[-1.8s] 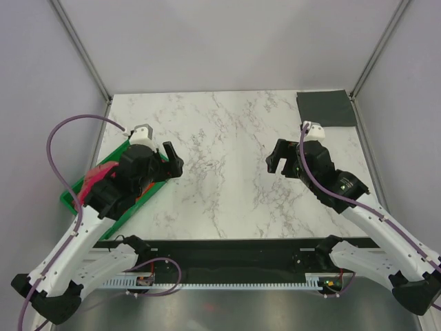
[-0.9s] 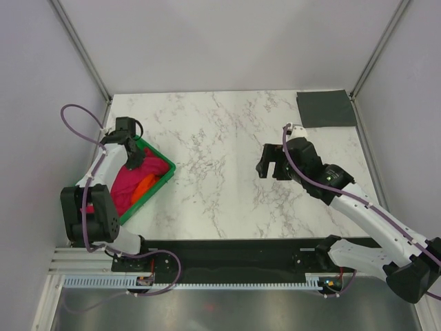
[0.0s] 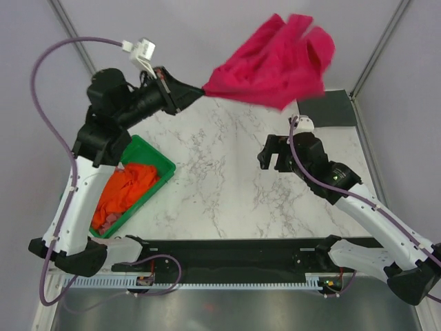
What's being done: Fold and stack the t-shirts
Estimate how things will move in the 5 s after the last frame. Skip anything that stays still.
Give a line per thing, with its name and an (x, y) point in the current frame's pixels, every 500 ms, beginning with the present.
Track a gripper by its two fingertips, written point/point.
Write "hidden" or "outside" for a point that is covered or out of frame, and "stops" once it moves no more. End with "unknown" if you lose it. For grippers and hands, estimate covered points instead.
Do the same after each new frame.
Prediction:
magenta t-shirt: (276, 68) (272, 130) (270, 169) (270, 169) (266, 168) (266, 168) (267, 165) (269, 159) (272, 165) stops
robot's left gripper: (205, 91)/(205, 91) (203, 177)/(212, 175) (231, 167)/(245, 167) (241, 168)/(241, 168) (209, 155)/(217, 153) (221, 162)/(233, 161) (232, 126)/(232, 126) (219, 132)/(219, 132) (211, 154)/(221, 153) (263, 182)/(275, 186) (294, 193)/(306, 199)
robot's right gripper: (259, 156)/(282, 156) (276, 176)/(298, 182) (306, 163)/(324, 174) (306, 155)/(318, 164) (295, 162)/(307, 171) (295, 180)/(301, 184) (312, 125)/(312, 125) (306, 148)/(306, 148) (293, 177)/(302, 181) (320, 168)/(328, 175) (338, 161)/(344, 170)

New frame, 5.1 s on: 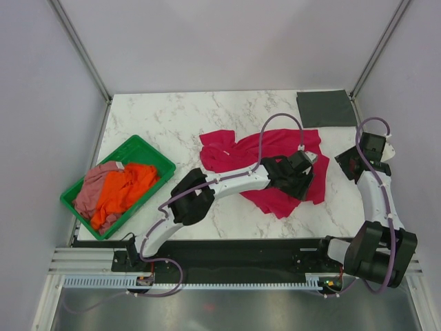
magenta t-shirt: (273, 168) (271, 166) (256, 171) (244, 176) (249, 177) (261, 183) (269, 182) stops
robot's left gripper: (294, 194)/(305, 199) (283, 192)/(283, 192) (220, 179)/(220, 179) (222, 187)/(222, 187) (229, 186)/(229, 186) (260, 211)/(263, 212) (221, 160)/(232, 158) (250, 177)/(262, 177) (266, 198)/(267, 198) (261, 187)/(261, 187) (260, 189)/(269, 189)
robot's right gripper: (338, 160)/(344, 169) (328, 161)/(334, 169) (308, 180)/(315, 188) (291, 193)/(299, 199) (307, 184)/(307, 184) (335, 163)/(335, 163) (338, 140)/(339, 140) (319, 177)/(327, 182) (299, 206)/(306, 212) (294, 208)/(301, 213) (292, 207)/(299, 211)

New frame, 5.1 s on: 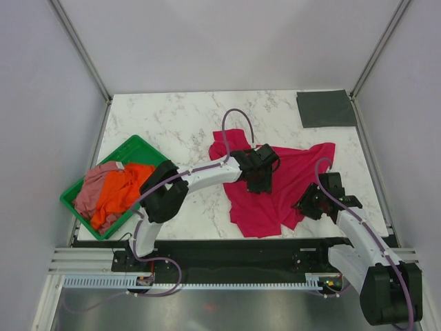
magenta t-shirt: (272, 181) (270, 178) (268, 174) (266, 168) (268, 159) (271, 159) (269, 175) (270, 174) (274, 172) stops
robot's left gripper: (260, 193)/(270, 193) (268, 193)/(268, 193) (227, 169)/(227, 169) (191, 163)/(191, 163) (193, 164)/(193, 164) (196, 158)/(196, 158) (194, 184)/(203, 181) (221, 175)/(230, 174) (203, 164)/(211, 161) (210, 166)/(210, 166) (210, 164)/(210, 164)
robot's right gripper: (292, 207)/(299, 211) (293, 207)/(298, 211) (304, 205)/(304, 205) (322, 183)/(322, 183) (325, 166)/(325, 166) (340, 153)/(340, 153) (320, 174)/(327, 176) (283, 173)/(292, 175) (239, 183)/(247, 181) (242, 183)/(242, 183) (241, 215)/(241, 215)

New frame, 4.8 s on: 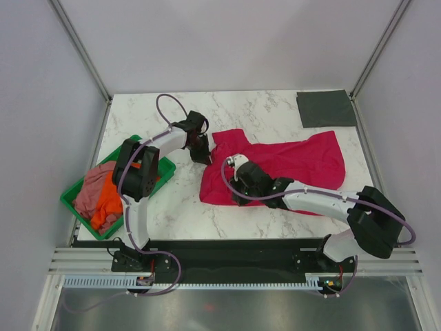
robot's left gripper: (210, 164)/(210, 164) (204, 162)/(211, 160) (228, 183)/(233, 183) (228, 191)/(229, 191) (197, 213)/(198, 213) (184, 226)/(195, 222) (195, 213)/(206, 207) (205, 205)/(214, 201) (211, 187)/(220, 184) (199, 187)/(210, 185) (202, 216)/(211, 213)
robot's right gripper: (233, 197)/(233, 197) (243, 210)/(250, 206) (252, 198)/(260, 196) (256, 195)/(264, 193) (259, 195)/(267, 194) (245, 199)/(252, 197) (235, 221)/(243, 221) (242, 223)/(242, 223) (250, 224)/(250, 224) (245, 221)/(247, 221) (243, 215)/(248, 215)

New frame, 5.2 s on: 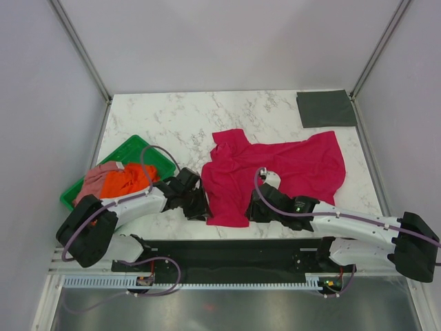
magenta t-shirt: (271, 177) (271, 177) (271, 177) (271, 174) (270, 173) (267, 173) (255, 165) (249, 158) (250, 156) stops
robot's left gripper: (206, 218)/(212, 216) (213, 224)/(213, 224) (211, 208)/(211, 208) (196, 193)/(196, 193) (187, 180)/(187, 180) (187, 182)/(187, 182) (183, 179)/(183, 179) (182, 171)/(182, 171) (184, 169)/(184, 169) (180, 161)/(180, 161) (178, 172)/(178, 172)
robot's right gripper: (245, 215)/(250, 215) (257, 196)/(264, 198) (315, 188)/(322, 197) (334, 178)/(342, 186) (303, 163)/(313, 169) (287, 156)/(287, 156) (263, 129)/(263, 129) (294, 139)/(306, 147) (303, 162)/(311, 170) (314, 163)/(314, 163) (319, 173)/(329, 179)

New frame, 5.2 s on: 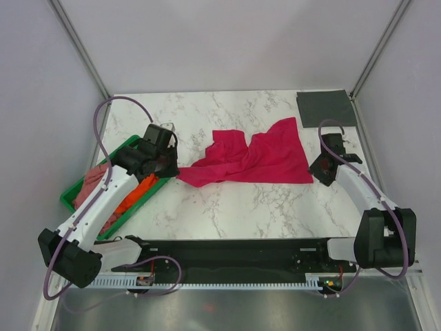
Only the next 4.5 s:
magenta t-shirt: (254, 159) (254, 159) (254, 158) (256, 148) (270, 148) (264, 161) (258, 134) (256, 123) (264, 161) (260, 192)
robot's left gripper: (178, 173)/(178, 173) (179, 173)/(179, 173) (179, 172)/(179, 172) (177, 122)/(177, 122) (158, 123)/(158, 123) (189, 87)/(189, 87) (172, 36)/(172, 36) (142, 58)/(142, 58) (105, 86)/(105, 86) (183, 91)/(183, 91)
robot's right gripper: (312, 174)/(320, 180) (308, 177)/(314, 185) (309, 177)/(312, 181) (345, 126)/(345, 126) (412, 128)/(412, 128) (374, 93)/(374, 93) (366, 53)/(366, 53) (402, 72)/(402, 72) outside (369, 123)/(369, 123)

